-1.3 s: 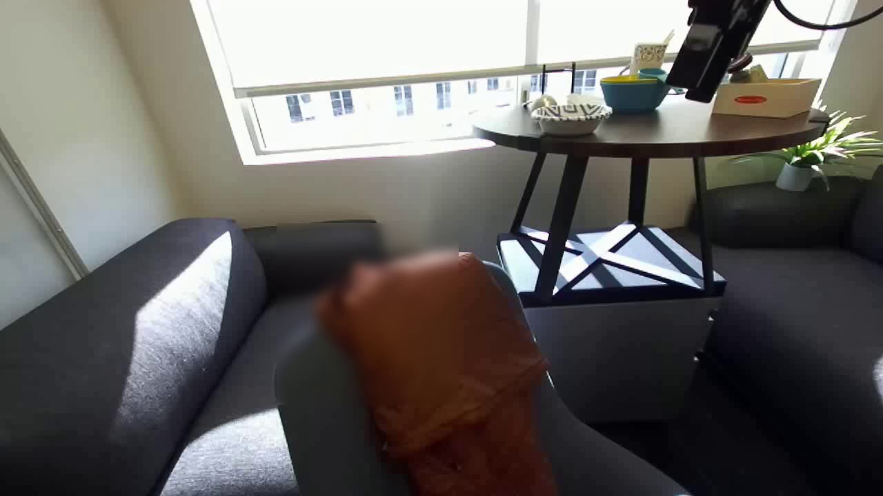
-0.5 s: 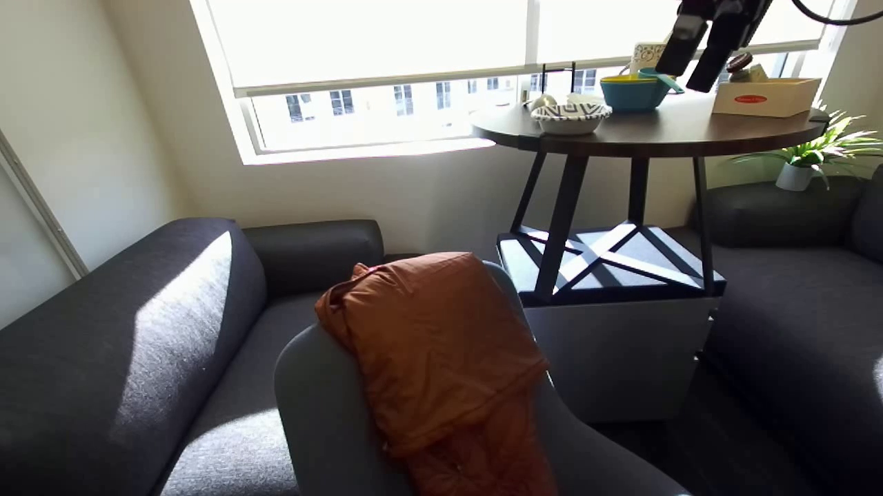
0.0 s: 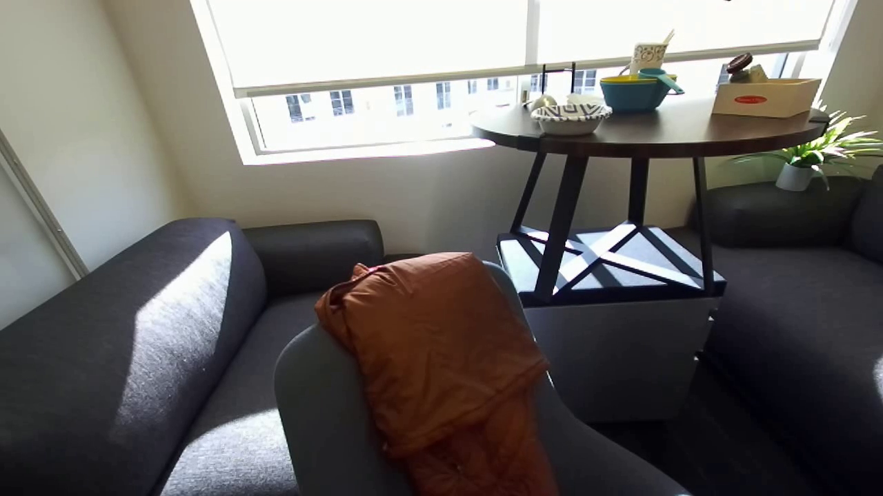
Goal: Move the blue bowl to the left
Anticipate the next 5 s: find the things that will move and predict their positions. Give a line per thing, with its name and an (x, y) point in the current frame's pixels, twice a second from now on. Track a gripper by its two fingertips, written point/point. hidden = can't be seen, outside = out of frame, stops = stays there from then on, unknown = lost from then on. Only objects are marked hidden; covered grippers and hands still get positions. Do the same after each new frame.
gripper: outside outside outside outside outside (673, 3)/(658, 19) (668, 2)/(652, 19) (660, 30)/(648, 46) (656, 38)/(645, 52) (655, 44)/(647, 62) (639, 66)/(635, 82)

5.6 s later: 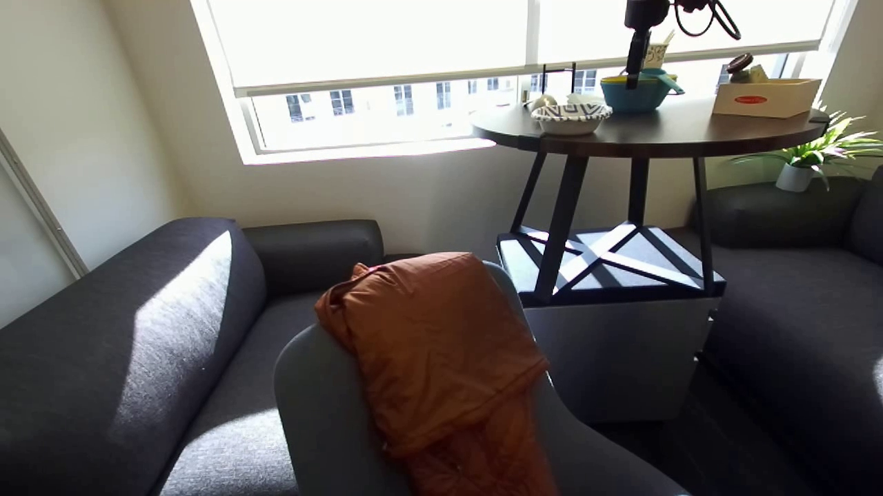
teal measuring cup: (658, 79) (659, 79) (659, 79) (660, 79) (667, 79) (675, 80) stops
gripper: (637, 71)/(632, 88) (639, 90)/(633, 104) (638, 95)/(636, 101) (637, 94)/(636, 96) (643, 71)/(642, 74) (660, 72)/(660, 74) (684, 57)/(685, 60) (661, 64)/(665, 72) (646, 70)/(644, 83) (653, 74)/(652, 88) (655, 93)/(655, 101)

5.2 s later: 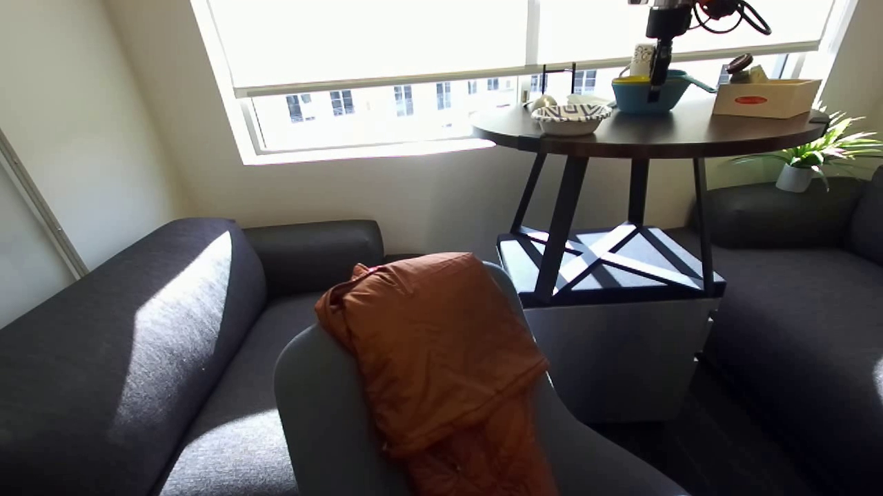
blue bowl: (648, 94) (648, 94) (650, 93) (670, 90) (666, 91) (655, 92) (646, 95) (648, 102) stops
yellow bowl: (647, 88) (647, 88) (648, 87) (669, 82) (665, 82) (654, 83) (645, 85) (648, 92) stops
teal measuring cup: (679, 80) (679, 79) (684, 76) (712, 68) (710, 67) (698, 67) (689, 69) (691, 78) (693, 85) stops
gripper: (653, 95)/(653, 101) (651, 93)/(651, 95) (655, 93)/(656, 94) (686, 84)/(688, 85) (709, 79)/(713, 79) (676, 84)/(679, 84) (664, 86)/(668, 86) (671, 90)/(675, 89) (680, 108)/(701, 104) (666, 93)/(698, 85) (656, 74)/(692, 63)

